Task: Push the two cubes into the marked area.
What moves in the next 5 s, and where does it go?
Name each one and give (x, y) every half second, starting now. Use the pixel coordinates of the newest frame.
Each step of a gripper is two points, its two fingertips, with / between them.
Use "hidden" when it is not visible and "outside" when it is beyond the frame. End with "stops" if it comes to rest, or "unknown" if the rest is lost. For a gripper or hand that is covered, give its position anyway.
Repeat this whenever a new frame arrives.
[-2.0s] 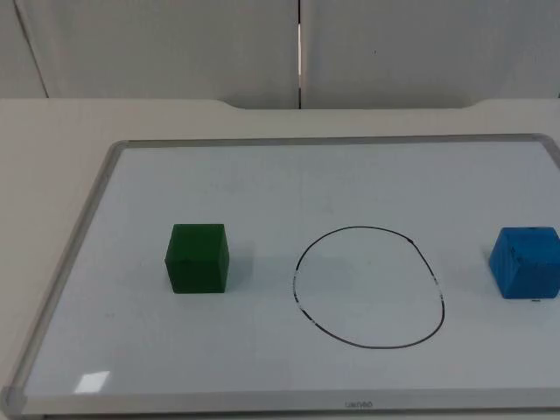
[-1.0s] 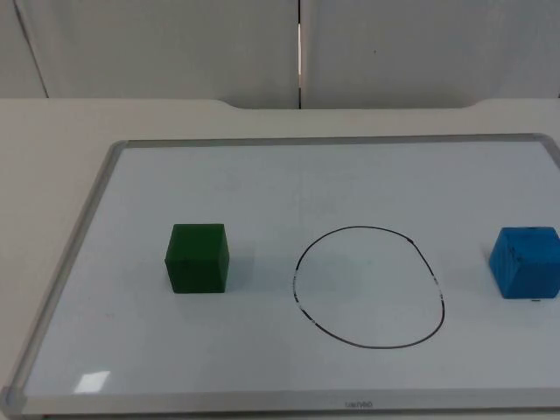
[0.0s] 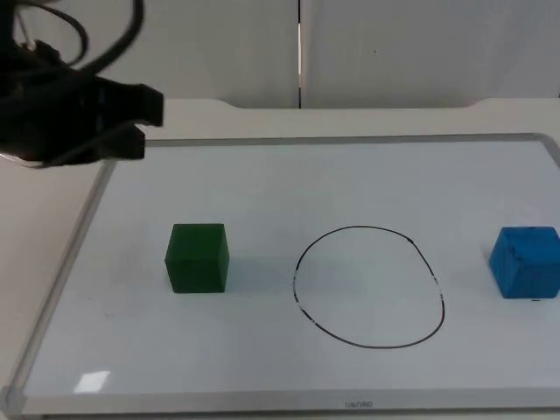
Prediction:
green cube: (198, 258) (198, 258) (198, 258) (202, 258) (213, 259) (223, 260) (232, 261) (247, 265) (256, 267) (264, 270) (285, 274)
robot's left gripper: (131, 138)/(131, 138) (133, 191)/(133, 191) (153, 247)/(153, 247) (164, 267)/(164, 267) (184, 273)/(184, 273) (197, 262)/(197, 262) (209, 250)/(209, 250) (220, 256)/(220, 256) (230, 267)/(230, 267) (241, 286)/(241, 286) (253, 290)/(253, 290)

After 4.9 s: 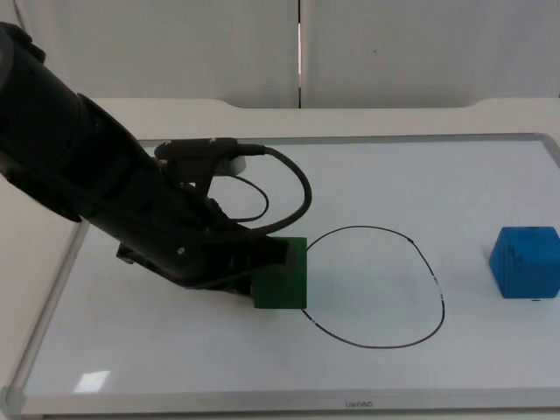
green cube: (279, 273) (310, 278) (332, 283) (342, 285) stops
robot's left gripper: (250, 289)/(250, 289) (273, 284)/(273, 284) (296, 285)/(296, 285) (314, 296)/(314, 296) (304, 273)/(304, 273) (272, 67)/(272, 67) outside outside outside outside outside

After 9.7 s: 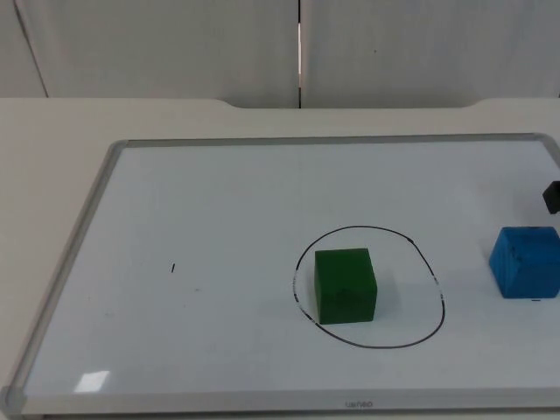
blue cube: (528, 262) (528, 262) (525, 263) (518, 263) (514, 263) (512, 263) (499, 265) (484, 267) (468, 269) (456, 270) (439, 272)
robot's right gripper: outside outside outside outside outside outside outside outside (538, 268)/(538, 268) (528, 258)/(528, 258) (511, 258)/(511, 258)

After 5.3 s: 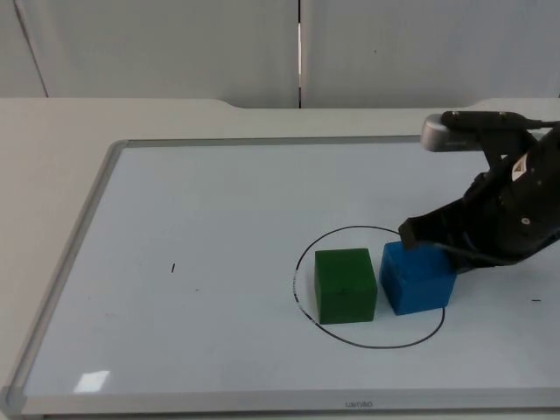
robot's right gripper: (483, 254)/(483, 254) (482, 262)/(482, 262) (477, 259)/(477, 259) outside outside outside outside outside outside outside outside

